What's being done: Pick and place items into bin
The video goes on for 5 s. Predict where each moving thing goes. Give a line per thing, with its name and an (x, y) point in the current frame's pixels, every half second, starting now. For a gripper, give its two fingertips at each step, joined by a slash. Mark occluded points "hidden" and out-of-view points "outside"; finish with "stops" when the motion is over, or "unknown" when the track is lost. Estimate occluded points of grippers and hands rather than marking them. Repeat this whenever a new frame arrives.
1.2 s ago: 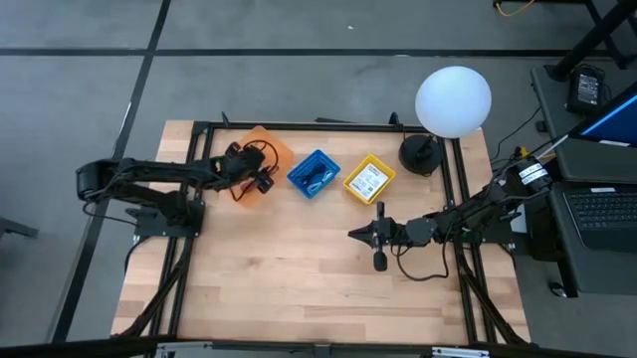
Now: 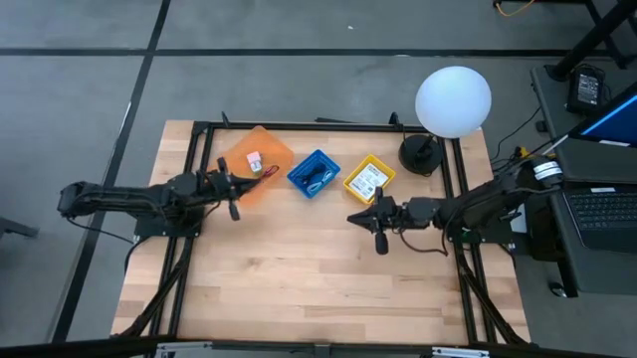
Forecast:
robot's left gripper: (259, 181)/(259, 181) (251, 176)/(251, 176) stops
robot's right gripper: (347, 220)/(347, 220) (364, 205)/(364, 205) (388, 197)/(388, 197) (399, 197)/(399, 197) (399, 205)/(399, 205) (399, 205)/(399, 205) (399, 209)/(399, 209) (402, 220)/(402, 220) stops

